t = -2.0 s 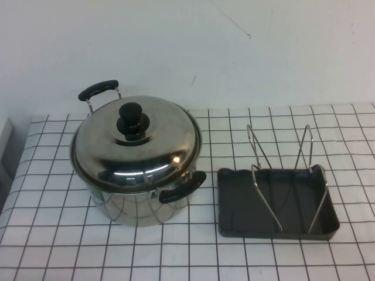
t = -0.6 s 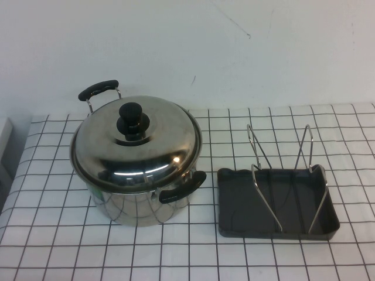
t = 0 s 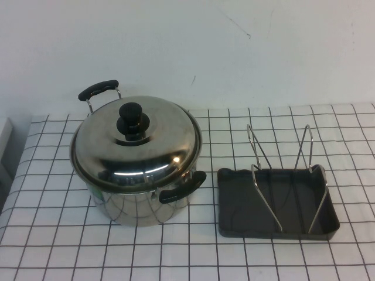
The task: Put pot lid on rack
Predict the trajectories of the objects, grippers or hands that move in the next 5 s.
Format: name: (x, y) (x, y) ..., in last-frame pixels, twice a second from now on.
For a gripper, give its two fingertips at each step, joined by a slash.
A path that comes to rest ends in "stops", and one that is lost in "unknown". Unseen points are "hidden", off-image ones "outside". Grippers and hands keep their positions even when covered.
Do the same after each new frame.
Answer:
steel pot lid with black knob: (136, 144) (136, 144) (136, 144) (136, 144) (136, 144) (136, 144) (136, 144) (136, 145) (140, 133) (181, 112) (247, 109)
robot's left gripper: outside outside outside (26, 245)/(26, 245) (79, 137)/(79, 137) (94, 93)/(124, 105) (120, 100)/(150, 114) (130, 108)/(152, 118) (138, 107)/(153, 115) (153, 56)/(170, 73) (236, 38)/(252, 71)

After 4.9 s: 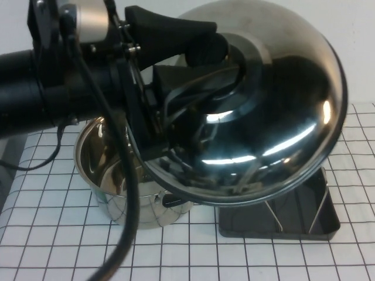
steel pot lid with black knob: (236, 102) (289, 138) (281, 91) (283, 87) (293, 85) (300, 85) (347, 101) (356, 78) (339, 94) (279, 105) (277, 121)
robot's left gripper: (217, 39)/(233, 70) (287, 60)/(303, 99) outside/(324, 16) outside outside outside/(329, 5) outside/(328, 12) outside (197, 115)/(197, 115) (179, 171)/(179, 171) (175, 179)/(175, 179)
robot's right gripper: outside outside outside outside outside outside outside outside (346, 68)/(347, 68) (266, 72)/(268, 72) (260, 84)/(261, 84)

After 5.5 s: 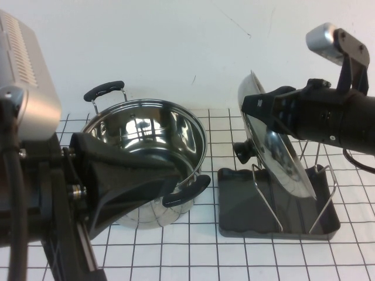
steel pot lid with black knob: (274, 136) (273, 149) (273, 154) (275, 156) (281, 157) (285, 157) stops
robot's left gripper: (176, 179)/(176, 179) (176, 179)/(176, 179) (179, 177)/(179, 177) (181, 173)/(181, 174) (181, 173)/(181, 174) (181, 173)/(181, 174) (181, 173)/(181, 174) (175, 164)/(175, 165) (74, 108)/(74, 108) (43, 165)/(43, 165) (37, 206)/(37, 206)
robot's right gripper: (252, 104)/(253, 104) (248, 114)/(250, 114) (233, 113)/(256, 119) (235, 130)/(259, 132) (258, 136)/(283, 136) (276, 129)/(299, 130) (312, 95)/(337, 95) outside outside outside outside

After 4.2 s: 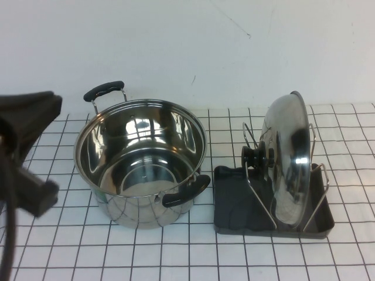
robot's left gripper: (62, 103)/(62, 103) (39, 199)/(39, 200) (37, 206)/(37, 206) (38, 208)/(38, 208) outside outside outside outside stops

